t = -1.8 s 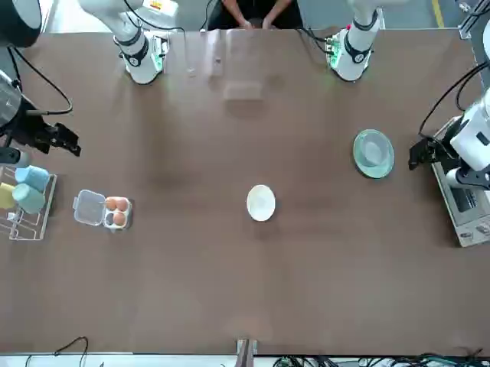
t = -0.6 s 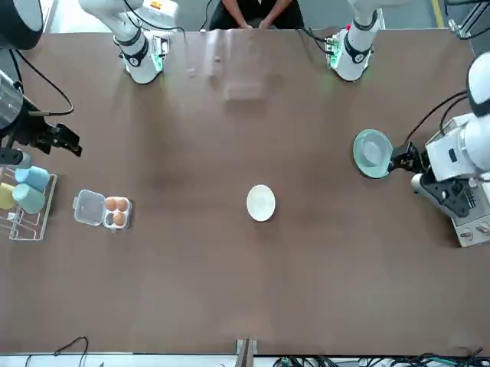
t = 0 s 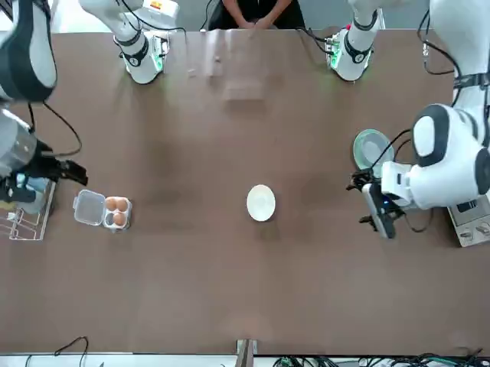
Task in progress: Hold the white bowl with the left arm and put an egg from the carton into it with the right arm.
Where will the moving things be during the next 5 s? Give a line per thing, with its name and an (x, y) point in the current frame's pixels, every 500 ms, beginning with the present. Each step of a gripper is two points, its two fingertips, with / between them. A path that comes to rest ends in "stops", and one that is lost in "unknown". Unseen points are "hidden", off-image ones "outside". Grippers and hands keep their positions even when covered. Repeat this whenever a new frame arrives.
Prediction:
left gripper: (84, 185)/(87, 179) (95, 209)/(97, 202) (105, 213)/(108, 205) (114, 212)/(117, 204) (119, 213)/(122, 205) (120, 216)/(123, 207) (121, 219)/(124, 209) (122, 220)/(125, 211) stops
right gripper: (347, 188)/(360, 222) (323, 192)/(327, 225) (309, 197)/(311, 229) (299, 202)/(299, 233) (292, 201)/(291, 233) (287, 199)/(285, 229) (282, 196)/(279, 226) (279, 198)/(276, 228) (275, 197)/(272, 226) (274, 196)/(270, 224) (271, 195)/(267, 223)

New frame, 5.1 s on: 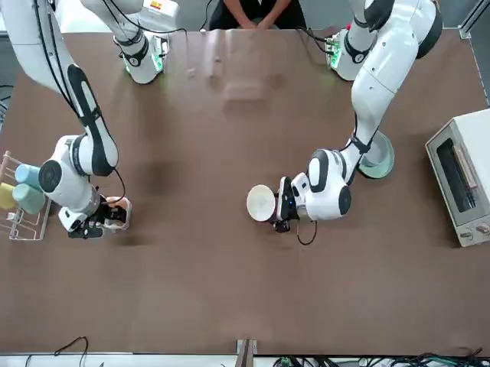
brown egg: (119, 219) (119, 219) (119, 219) (119, 219) (117, 220) (115, 222) (114, 226) (156, 223) (204, 213) (235, 202) (248, 198)
left gripper: (124, 222)/(126, 213) (125, 222)/(127, 213) (124, 222)/(127, 213) (122, 222)/(125, 213) (121, 222)/(124, 215) (119, 224)/(121, 217) (119, 229)/(121, 222) (161, 228)/(163, 222) (207, 216)/(210, 209) (237, 205)/(240, 198) (250, 201)/(254, 195)

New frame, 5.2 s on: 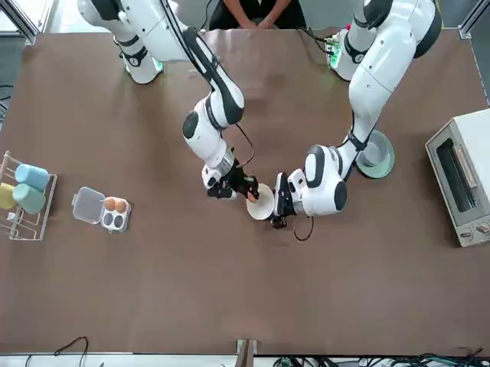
brown egg: (253, 196) (262, 203) (259, 211) stops
left gripper: (254, 200)/(258, 194) (255, 200)/(262, 195) (250, 207)/(253, 200) (202, 218)/(205, 211) (145, 206)/(149, 200) (108, 182)/(111, 176) (71, 159)/(74, 152) (67, 167)/(71, 161) stops
right gripper: (267, 194)/(263, 219) (267, 194)/(263, 219) (268, 193)/(264, 220) (278, 195)/(275, 224) (315, 210)/(313, 241) (342, 197)/(348, 231) (370, 183)/(382, 221) (385, 166)/(410, 199) (385, 152)/(411, 169) (401, 148)/(403, 154) (404, 151)/(406, 157)

